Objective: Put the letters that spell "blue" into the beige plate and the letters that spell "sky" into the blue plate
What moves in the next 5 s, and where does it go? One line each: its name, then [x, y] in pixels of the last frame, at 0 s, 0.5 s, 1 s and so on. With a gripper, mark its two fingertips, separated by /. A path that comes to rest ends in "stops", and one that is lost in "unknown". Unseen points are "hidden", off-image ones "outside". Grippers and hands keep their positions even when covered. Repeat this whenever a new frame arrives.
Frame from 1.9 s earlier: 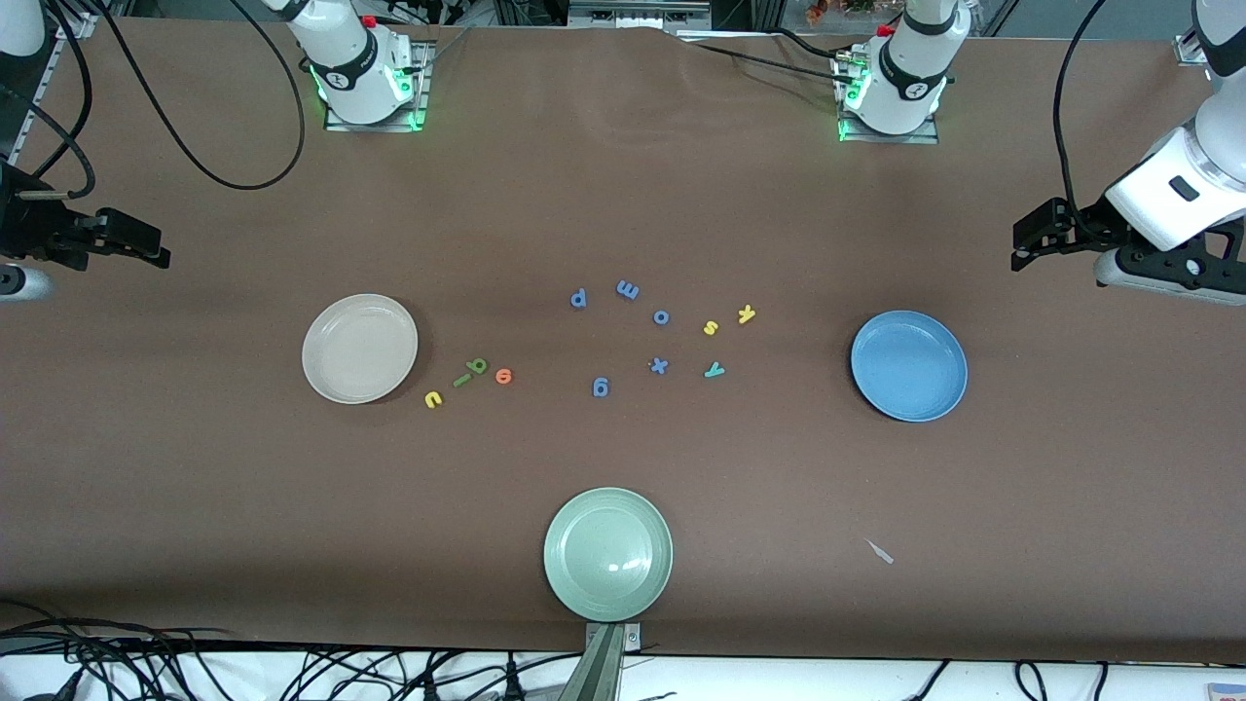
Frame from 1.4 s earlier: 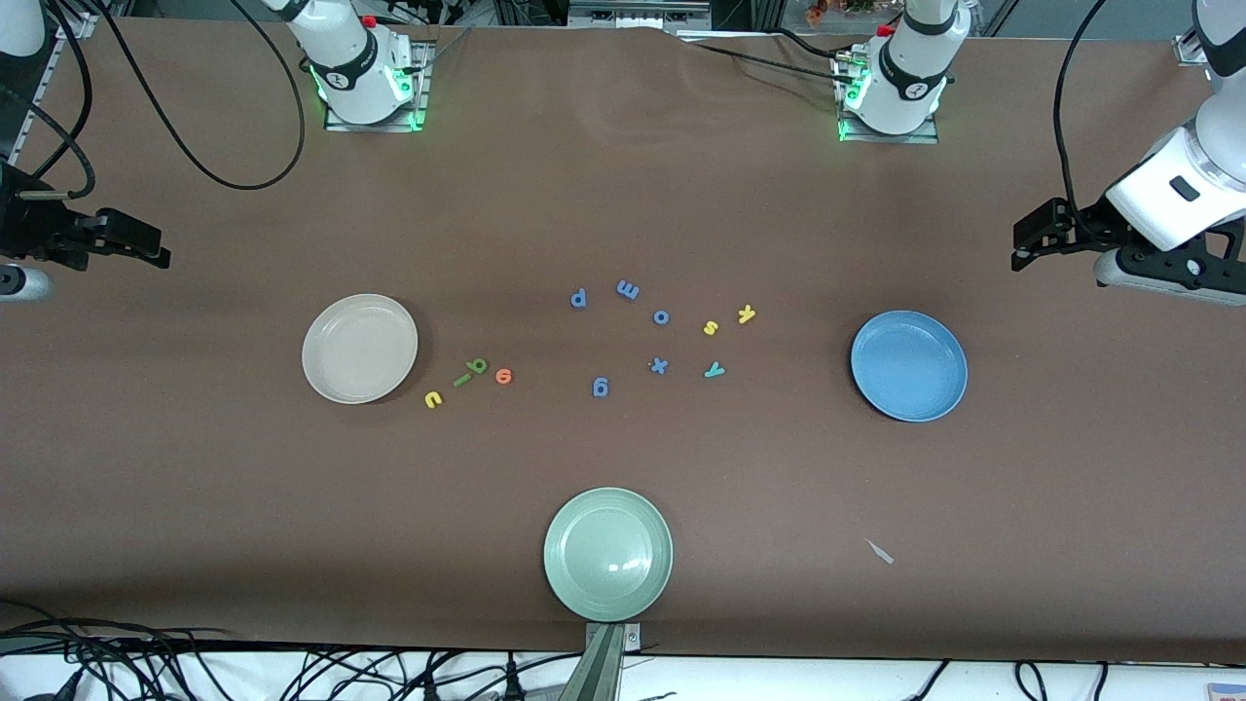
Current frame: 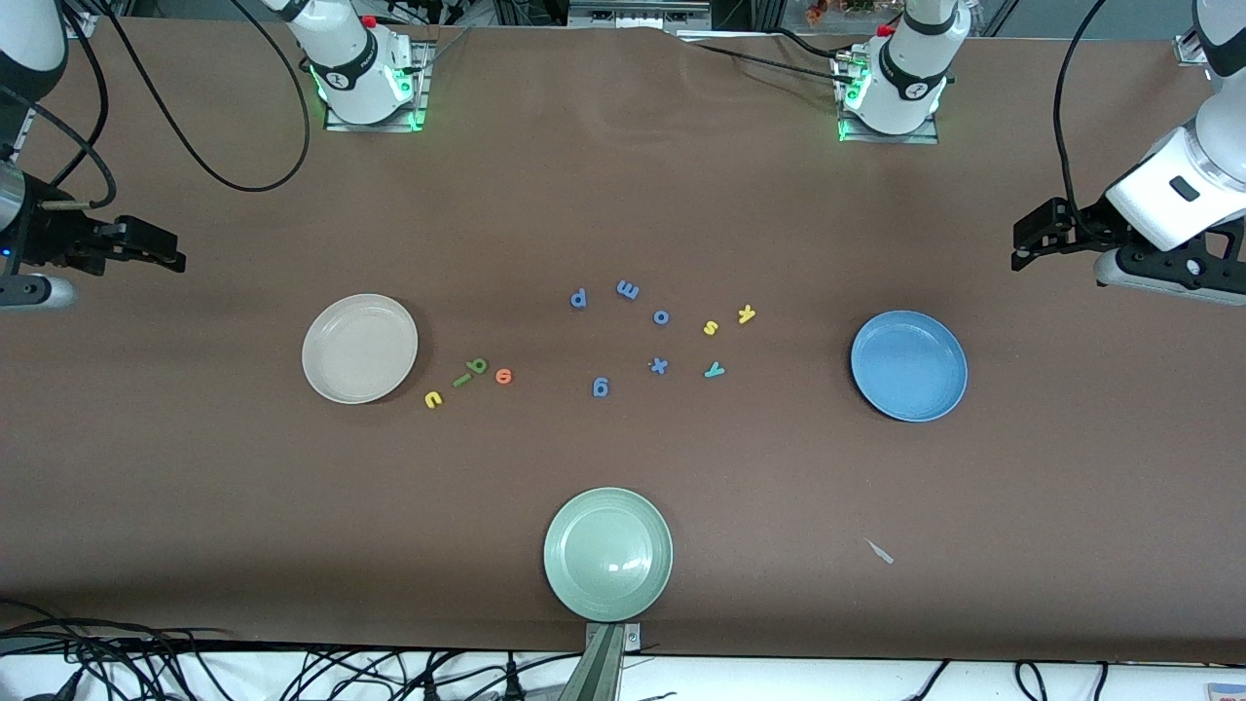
robot's left gripper: [1016, 264]/[1095, 278] [1028, 265]/[1106, 279] [1026, 265]/[1105, 279] [1026, 265]/[1104, 279] [1025, 265]/[1104, 279] [1024, 265]/[1102, 279] [1021, 264]/[1100, 279] [1018, 264]/[1096, 279] [955, 244]/[1030, 266] [864, 255]/[926, 285] [796, 309]/[847, 339]
robot's right gripper: [107, 268]/[180, 265] [137, 284]/[205, 281] [151, 288]/[218, 284] [235, 328]/[301, 315] [298, 366]/[355, 353] [345, 397]/[397, 377] [376, 406]/[425, 382] [394, 406]/[439, 384] [404, 407]/[441, 390] [416, 411]/[447, 396] [425, 411]/[439, 404]

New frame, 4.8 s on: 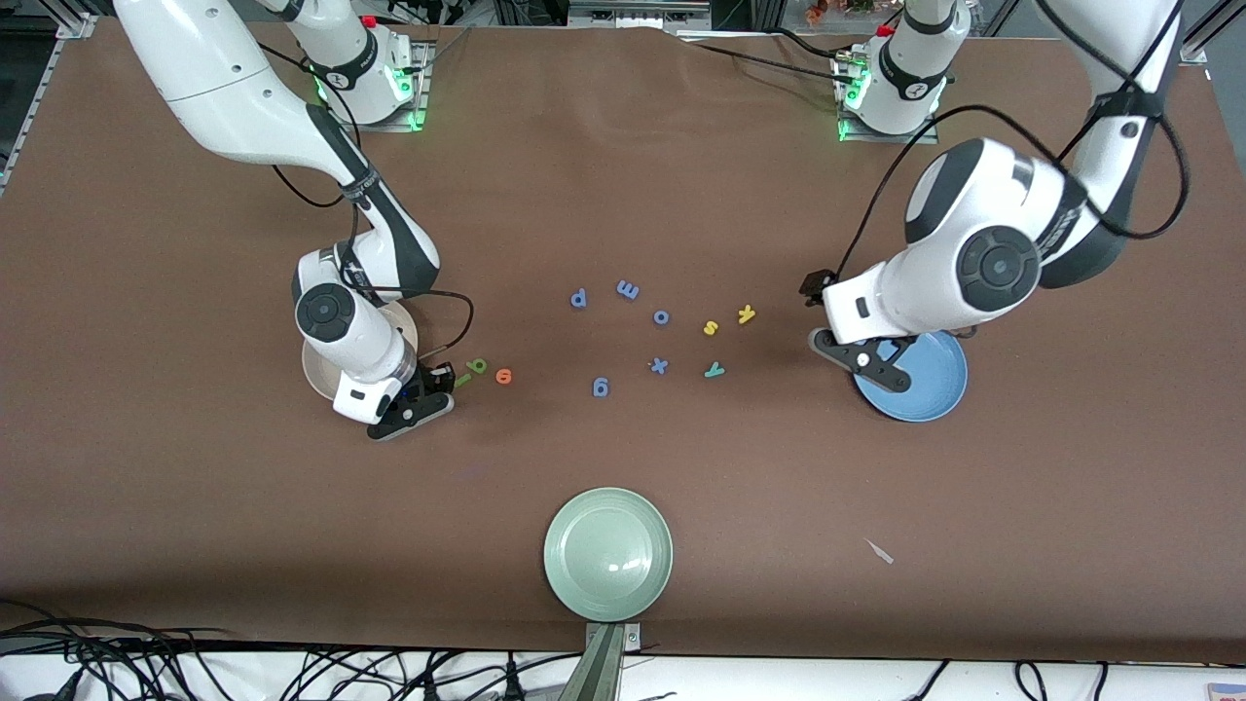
yellow letter k: [746, 313] [746, 313] hidden hidden hidden hidden hidden hidden [909, 378] stops
robot's left gripper: [813, 299]/[866, 329] [755, 318]/[801, 349] [741, 316]/[782, 346] [736, 301]/[773, 332] [737, 301]/[764, 326] [744, 316]/[754, 326] [763, 331]/[772, 340] [879, 369]/[889, 379] [898, 367]/[912, 383] [820, 335]/[863, 371] [724, 303]/[772, 327]
robot's right gripper: [422, 412]/[442, 402] [423, 412]/[436, 406] [371, 387]/[385, 380] [340, 351]/[370, 340] [397, 385]/[430, 380] [447, 393]/[477, 395] [447, 389]/[477, 392] [452, 389]/[469, 391] [449, 382]/[454, 383] [371, 348]/[377, 347] [375, 331]/[394, 330]

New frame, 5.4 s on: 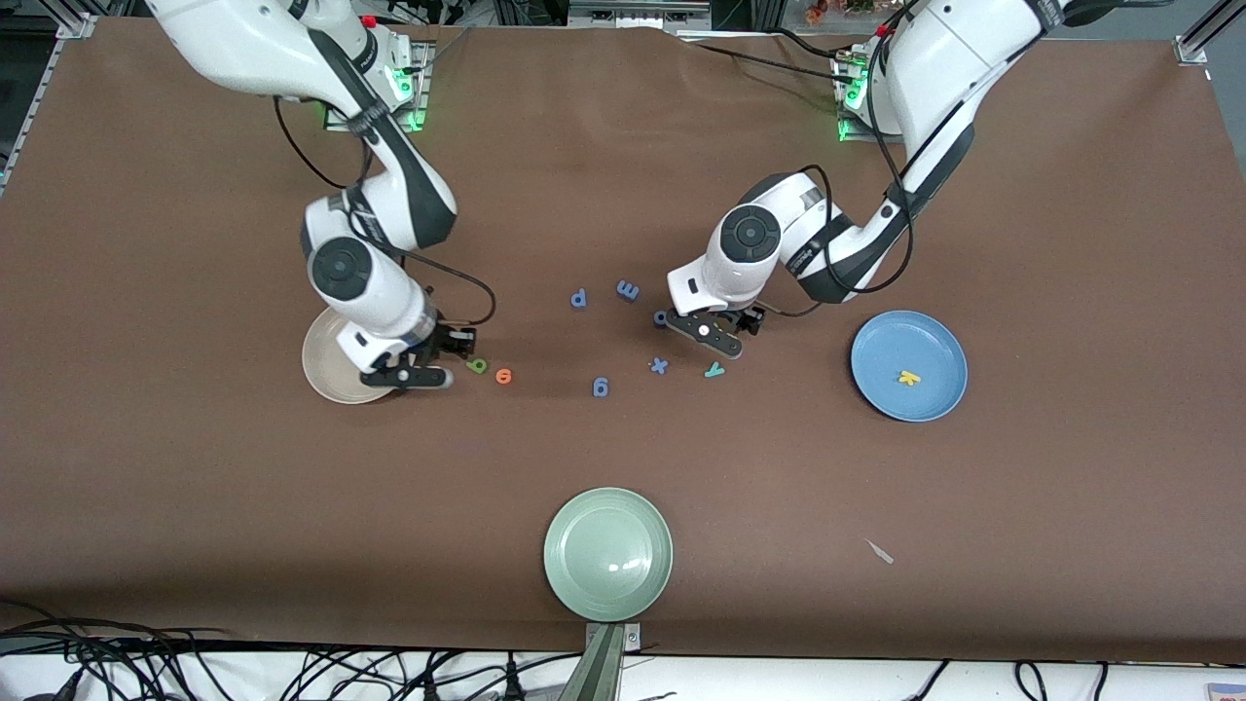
green letter b: [477, 364] hidden hidden hidden hidden [387, 323] hidden [386, 323] [386, 323] [386, 323] hidden
robot's left gripper: [693, 304]/[736, 326] [697, 315]/[731, 336] [709, 323]/[720, 330] [729, 329]/[740, 335] [838, 360]/[848, 369] [892, 347]/[901, 356] [860, 340]/[893, 376] [780, 337]/[816, 379] [711, 326]/[746, 362] [701, 344]/[734, 376] [701, 351]/[730, 381]
robot's right gripper: [436, 354]/[462, 354] [461, 365]/[488, 366] [462, 365]/[489, 366] [457, 368]/[477, 368] [377, 343]/[398, 341] [368, 321]/[399, 320] [432, 361]/[466, 363] [479, 376]/[510, 381] [491, 377]/[520, 381] [480, 385]/[495, 387] [353, 345]/[370, 343]

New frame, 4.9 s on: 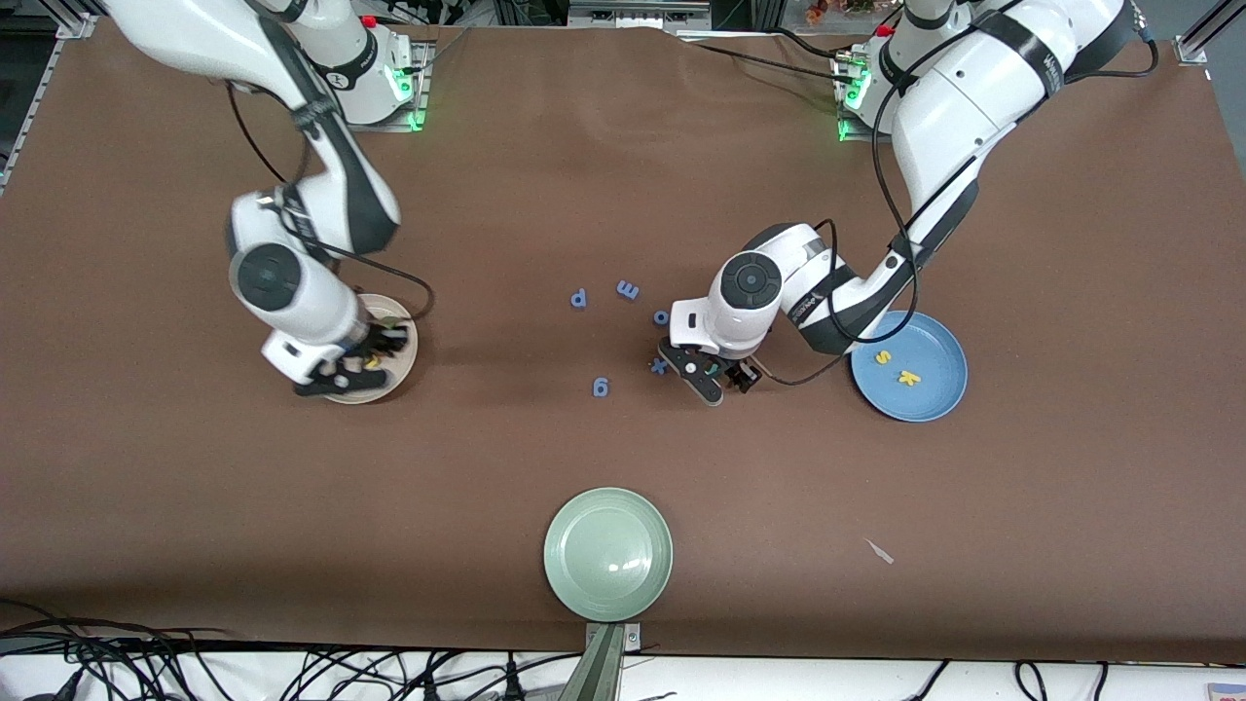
robot's left gripper: [702, 350]/[732, 381] [705, 356]/[729, 383] [714, 370]/[723, 381] [789, 389]/[799, 400] [887, 380]/[898, 391] [891, 363]/[914, 387] [908, 342]/[962, 384] [988, 332]/[1064, 368] [1034, 296]/[1118, 315] [1031, 261]/[1114, 273] [1026, 261]/[1107, 273]
robot's right gripper: [376, 357]/[393, 355] [331, 319]/[348, 316] [313, 334]/[342, 329] [269, 325]/[328, 318] [176, 239]/[250, 235] [152, 233]/[228, 231] [144, 239]/[221, 238] [118, 230]/[196, 231] [110, 230]/[189, 231] stops

